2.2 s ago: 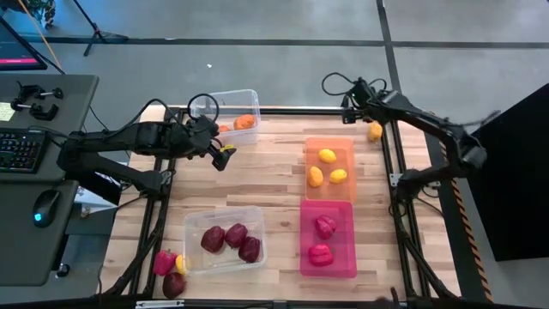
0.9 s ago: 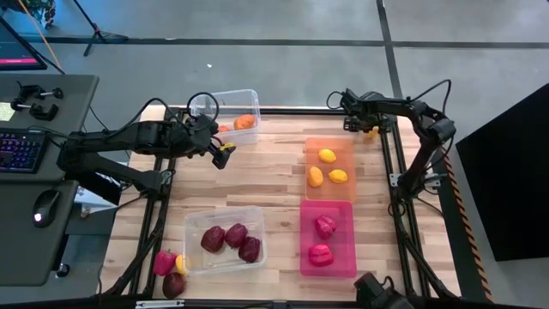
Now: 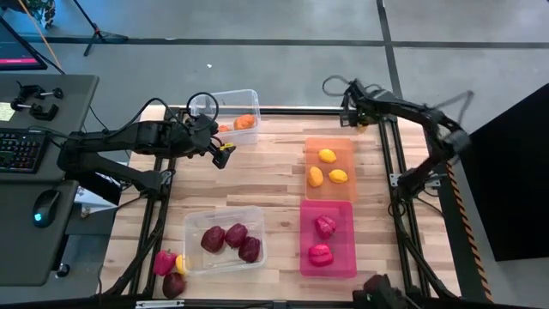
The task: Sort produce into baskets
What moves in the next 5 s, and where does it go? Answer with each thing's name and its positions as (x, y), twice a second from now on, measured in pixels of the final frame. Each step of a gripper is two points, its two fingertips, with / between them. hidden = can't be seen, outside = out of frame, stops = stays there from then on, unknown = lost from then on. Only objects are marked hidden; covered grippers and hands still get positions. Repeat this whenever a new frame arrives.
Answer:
yellow-orange mango: (361, 125) hidden hidden (329, 172) stops
purple-red fruit: (213, 239) (213, 239) (213, 239) (213, 239) (213, 239) (213, 239) (214, 238) (217, 235) (220, 232) stops
robot's left gripper: (219, 131)/(235, 146) (217, 139)/(233, 153) (217, 143)/(230, 160) (216, 151)/(228, 170) (190, 180)/(205, 195) (154, 219)/(175, 231) (146, 235)/(170, 244) (159, 225)/(183, 231) (164, 212)/(187, 222) (157, 230)/(171, 248) (166, 254)/(178, 275)
robot's right gripper: (356, 124)/(363, 124) (338, 136)/(348, 133) (333, 147)/(344, 144) (342, 156)/(354, 153) (354, 153)/(367, 148) (355, 150)/(367, 144) (352, 148)/(365, 142) (350, 147)/(362, 142) (349, 147)/(362, 142) (349, 147)/(361, 142) (344, 146)/(357, 141)

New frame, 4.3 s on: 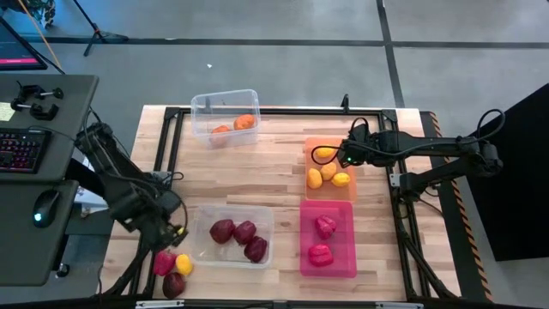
yellow lemon: (184, 264) (184, 264) (184, 264) (183, 264) (184, 264) (184, 264) (184, 264) (183, 263) (182, 253) (194, 215) (238, 183)
robot's left gripper: (159, 220)/(178, 235) (162, 246)/(172, 268) (171, 260)/(182, 281) (169, 250)/(180, 271) (167, 254)/(177, 274) (175, 250)/(184, 270) (178, 255)/(186, 275) (178, 254)/(187, 273) (175, 261)/(180, 272) (194, 206)/(195, 211) (240, 184)/(245, 191)

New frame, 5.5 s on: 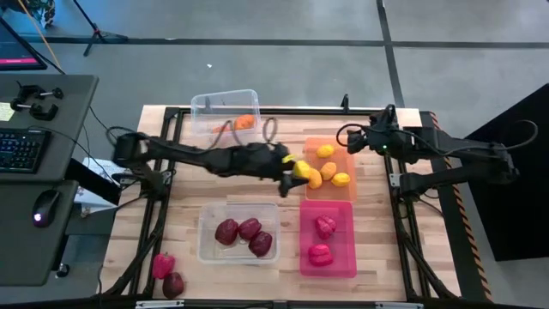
yellow lemon: (301, 170) (319, 171) (324, 178) (330, 186) (334, 191) stops
robot's left gripper: (304, 168)/(307, 179) (321, 168)/(326, 179) (323, 163)/(329, 177) (312, 159)/(319, 178) (261, 187)/(265, 212) (183, 202)/(190, 226) (162, 247)/(162, 272) (162, 255)/(159, 280) (159, 252)/(153, 275) (166, 251)/(159, 275) (168, 251)/(160, 274)
robot's right gripper: (348, 131)/(359, 128) (352, 133)/(364, 131) (348, 134)/(361, 132) (356, 130)/(368, 128) (361, 130)/(373, 128) (363, 131)/(375, 129) stops

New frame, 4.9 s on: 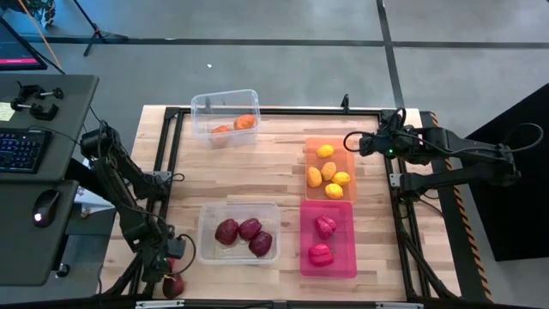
pink bell pepper: (164, 266) (164, 266) (165, 261) (166, 244) (206, 189) (286, 191) (320, 206) (320, 217) (321, 228) (321, 234) (321, 234)
round magenta fruit: (325, 227) (325, 227) (325, 227) (325, 227) (325, 227) (325, 227) (325, 227) (330, 225) (336, 224) stops
robot's left gripper: (167, 251)/(161, 274) (170, 248)/(162, 270) (169, 249)/(165, 267) (164, 243)/(163, 260) (209, 177)/(213, 189) (291, 188)/(292, 204) (326, 200)/(329, 217) (326, 206)/(327, 225) (325, 199)/(325, 222) (253, 180)/(261, 204) (175, 234)/(188, 257)
robot's right gripper: (364, 135)/(376, 132) (364, 135)/(376, 132) (365, 136)/(377, 133) (365, 136)/(377, 133) (365, 135)/(377, 133) (364, 137)/(376, 135) (364, 138)/(376, 136) (364, 137)/(376, 135) (363, 137)/(376, 135) (358, 138)/(370, 136) (328, 162)/(336, 156)

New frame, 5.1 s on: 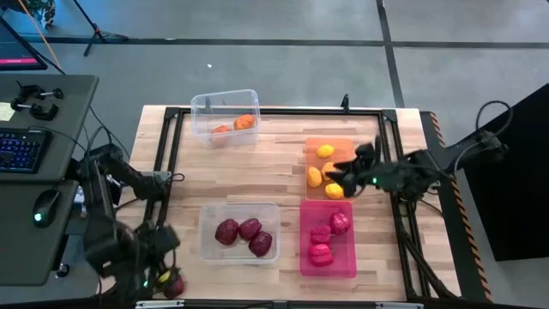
dark maroon fruit: (173, 285) (173, 285) hidden hidden hidden hidden hidden (231, 231) (237, 240) (243, 244) (243, 244)
robot's left gripper: (169, 242)/(181, 266) (169, 275)/(174, 301) (167, 282)/(178, 303) (168, 276)/(183, 293) (169, 272)/(181, 290) (187, 269)/(191, 284) (231, 213)/(239, 229) (234, 209)/(244, 226) (234, 217)/(244, 242) (211, 201)/(222, 225) (224, 164)/(229, 187)
robot's right gripper: (326, 171)/(333, 165) (314, 198)/(322, 193) (313, 207)/(321, 200) (315, 207)/(322, 199) (315, 208)/(323, 200) (315, 207)/(323, 199) (315, 207)/(323, 200) (315, 206)/(323, 198) (314, 206)/(322, 199) (311, 209)/(319, 202) (308, 212)/(315, 206)

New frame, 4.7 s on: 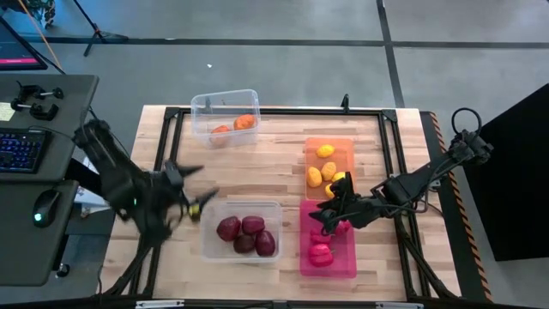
robot's left gripper: (206, 170)/(219, 191) (230, 161)/(233, 183) (216, 160)/(217, 176) (214, 166)/(215, 178) stops
robot's right gripper: (310, 213)/(317, 207) (308, 211)/(315, 205) (309, 216)/(315, 209) (310, 220)/(316, 212) (327, 197)/(333, 188) (342, 174)/(338, 166) (345, 187)/(340, 176) (341, 193)/(339, 181) (341, 191)/(339, 182) (349, 186)/(345, 177) (347, 188)/(344, 179)

